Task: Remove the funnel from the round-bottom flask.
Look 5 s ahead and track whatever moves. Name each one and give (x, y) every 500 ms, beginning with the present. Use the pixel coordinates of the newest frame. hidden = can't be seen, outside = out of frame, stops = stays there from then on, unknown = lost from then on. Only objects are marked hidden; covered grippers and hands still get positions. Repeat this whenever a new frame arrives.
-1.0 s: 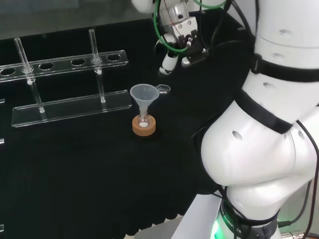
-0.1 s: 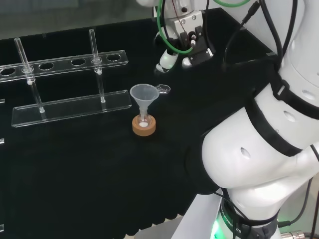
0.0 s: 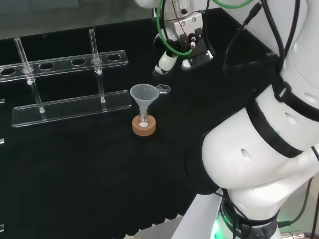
robot's hand: (158, 59) (146, 57) (136, 72) (133, 86) (133, 88) (135, 88) (136, 92) (137, 94) (143, 95) (144, 93) (144, 92)

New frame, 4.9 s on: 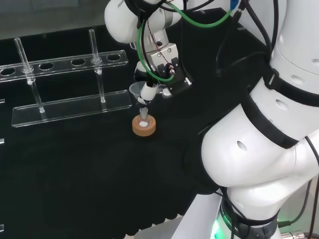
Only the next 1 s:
translucent plastic funnel: (143, 95) (143, 86) (141, 76)
robot's hand: (145, 92) (144, 83) (143, 73)

